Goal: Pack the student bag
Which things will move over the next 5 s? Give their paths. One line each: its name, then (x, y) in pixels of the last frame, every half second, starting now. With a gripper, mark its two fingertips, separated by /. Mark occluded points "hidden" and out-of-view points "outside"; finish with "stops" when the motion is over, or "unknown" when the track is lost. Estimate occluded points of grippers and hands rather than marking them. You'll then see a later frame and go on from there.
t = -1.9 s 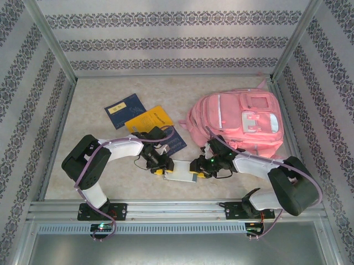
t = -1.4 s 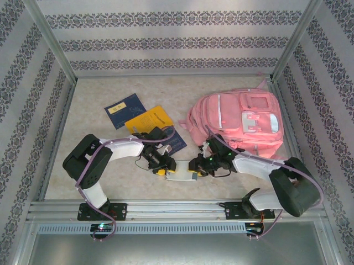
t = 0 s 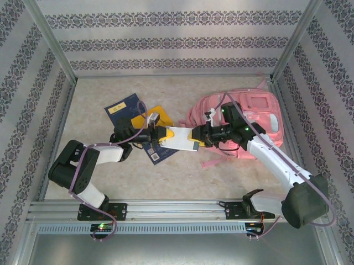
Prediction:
white book: (181, 139) (172, 138) (162, 137) (169, 133) (186, 126) (202, 120) hidden hidden hidden hidden hidden
pink backpack: (236, 124) (236, 124) (236, 124) (235, 125) (233, 126) (231, 128) (230, 128) (229, 128) (229, 128) (234, 129) (239, 130)
robot's left gripper: (173, 136)/(173, 135) (154, 128)/(154, 127) (150, 135)/(150, 134) (149, 133)/(150, 132) (160, 116)/(161, 115) (193, 115)/(194, 114) (209, 113)/(210, 111) (223, 120)/(232, 113) (204, 116)/(214, 110) (166, 124)/(176, 118) (145, 143)/(156, 137)
robot's right gripper: (189, 138)/(191, 140) (199, 114)/(209, 114) (194, 116)/(202, 115) (200, 115)/(201, 115) (209, 109)/(210, 108) (221, 110)/(222, 111) (217, 106)/(217, 106) (216, 103)/(216, 103) (220, 107)/(221, 107) (221, 117)/(223, 117) (189, 116)/(196, 113)

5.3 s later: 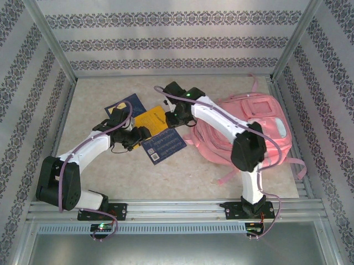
dark blue book with QR code: (163, 145) (167, 149) (170, 154) (172, 157) (172, 158) (170, 160) (173, 162) (174, 163) (173, 163) stops
robot's left gripper: (141, 144)/(150, 137) (137, 143)/(147, 136) (137, 142)/(147, 136) (151, 147)/(160, 142) (161, 145)/(170, 142) (160, 155)/(169, 152) (155, 163)/(165, 160) (155, 163)/(164, 160) (156, 163)/(164, 160) (159, 162)/(164, 159) (159, 163)/(164, 160)
robot's right gripper: (172, 125)/(178, 123) (161, 143)/(162, 142) (166, 156)/(166, 156) (182, 165)/(187, 164) (186, 158)/(193, 158) (181, 154)/(187, 155) (176, 153)/(182, 154) (179, 156)/(185, 156) (182, 159)/(188, 160) (180, 159)/(184, 160) (177, 157)/(180, 159)

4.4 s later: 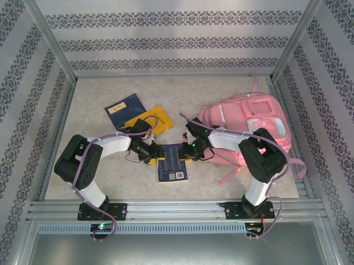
dark blue book with QR code: (173, 163) (171, 162) (172, 152) (175, 127) (178, 103) (187, 91) (191, 84) (192, 83) (191, 85) (192, 87) (181, 95)
robot's left gripper: (159, 161)/(165, 159) (159, 162)/(164, 160) (158, 162)/(165, 159) (155, 145)/(162, 136) (163, 120)/(164, 107) (164, 108)/(163, 95) (167, 97)/(165, 84) (173, 98)/(171, 85) (175, 86)/(174, 79) (176, 84)/(176, 83) (164, 91)/(164, 90)
robot's right gripper: (180, 159)/(185, 160) (178, 158)/(182, 159) (177, 159)/(177, 159) (179, 129)/(180, 130) (183, 102)/(184, 103) (194, 90)/(195, 91) (196, 87)/(196, 88) (196, 86)/(196, 88) (194, 87)/(194, 89) (195, 90)/(196, 92) (209, 102)/(213, 107)

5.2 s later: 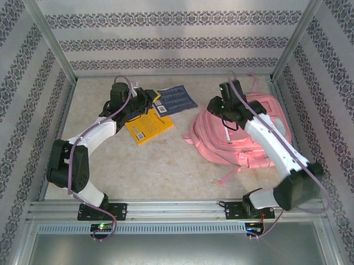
dark blue book with QR code: (174, 100) (170, 116) (161, 121) (160, 126) (160, 126) (180, 122) (199, 121) (215, 123) (222, 126) (215, 123) (219, 122)
pink backpack: (242, 130) (242, 130) (242, 130) (242, 130) (242, 130) (236, 131) (232, 131) stops
robot's left gripper: (159, 96)/(160, 95) (157, 109)/(158, 108) (149, 114)/(149, 113) (147, 120)/(148, 119) (147, 119)/(148, 117) (169, 106)/(170, 105) (189, 111)/(190, 110) (206, 111)/(207, 110) (218, 120)/(224, 112) (202, 117)/(208, 109) (200, 118)/(201, 117)
robot's right gripper: (211, 107)/(218, 110) (217, 118)/(227, 119) (199, 124)/(206, 123) (199, 130)/(203, 129) (202, 125)/(203, 125) (213, 112)/(214, 111) (220, 109)/(221, 109) (213, 106)/(214, 106) stops

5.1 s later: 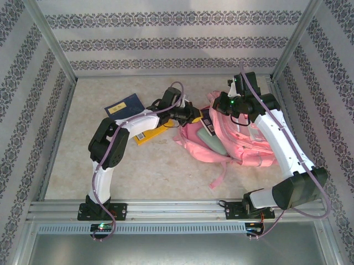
yellow book: (149, 125) (149, 125) (149, 125) (149, 125) (149, 126) (149, 126) (150, 141) (150, 147) (150, 147) (151, 149) (154, 152)
robot's left gripper: (201, 117)/(202, 117) (216, 121)/(217, 120) (203, 122)/(212, 115) (168, 114)/(178, 109) (147, 125)/(158, 120) (145, 127)/(156, 125) (147, 147)/(156, 142) (136, 138)/(147, 132) (136, 140)/(147, 135) (138, 145)/(148, 140) (140, 156)/(148, 150)
robot's right gripper: (215, 106)/(215, 106) (214, 106)/(215, 106) (216, 105)/(216, 106) (206, 114)/(207, 114) (196, 121)/(205, 120) (202, 135)/(209, 134) (194, 140)/(201, 140) (182, 148)/(183, 147) (176, 152)/(176, 152) (171, 151)/(171, 151) (170, 147)/(171, 147)

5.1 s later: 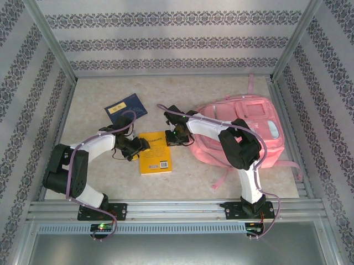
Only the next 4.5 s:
yellow book: (155, 152) (155, 152) (156, 152) (156, 152) (156, 152) (155, 150) (157, 139) (162, 121) (164, 107) (166, 95)
robot's left gripper: (140, 156)/(149, 150) (138, 157)/(147, 151) (140, 156)/(147, 152) (141, 156)/(147, 153) (141, 156)/(146, 153) (142, 156)/(146, 153) (141, 156)/(146, 152) (139, 143)/(145, 132) (144, 127)/(144, 112) (146, 110)/(145, 100)
robot's right gripper: (170, 145)/(172, 145) (171, 144)/(176, 144) (167, 148)/(173, 148) (165, 148)/(171, 149) (165, 147)/(170, 148) (159, 147)/(164, 149) (159, 148)/(161, 149) (166, 121)/(168, 122) (167, 99)/(167, 101) (168, 92)/(169, 95)

